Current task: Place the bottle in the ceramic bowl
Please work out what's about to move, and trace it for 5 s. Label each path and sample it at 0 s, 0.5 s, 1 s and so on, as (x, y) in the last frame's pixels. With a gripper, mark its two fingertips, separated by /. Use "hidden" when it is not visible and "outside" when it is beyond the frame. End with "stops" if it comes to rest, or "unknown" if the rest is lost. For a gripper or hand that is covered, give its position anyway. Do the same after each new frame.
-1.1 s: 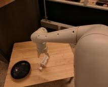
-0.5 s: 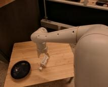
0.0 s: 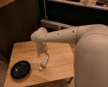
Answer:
robot's right gripper: (38, 56)/(49, 55) (38, 56)/(49, 55) (38, 56)/(49, 55) (38, 56)/(49, 55) (41, 53)/(50, 52) (43, 52)/(52, 51) (44, 52)/(53, 53) (46, 52)/(54, 55) (46, 54)/(54, 56) (45, 54)/(53, 56) (45, 54)/(53, 57)

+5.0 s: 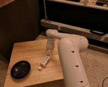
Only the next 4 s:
white plastic bottle: (45, 61) (45, 62) (44, 62) (39, 62) (29, 62) (24, 65) (25, 65) (24, 66) (22, 67)
robot's right gripper: (45, 54)/(53, 57) (45, 57)/(53, 60) (46, 58)/(49, 60) (42, 58)/(43, 58) (31, 58)/(32, 58) (24, 60)/(28, 59) (21, 61)/(32, 59) (21, 60)/(33, 58) (21, 60)/(33, 58)

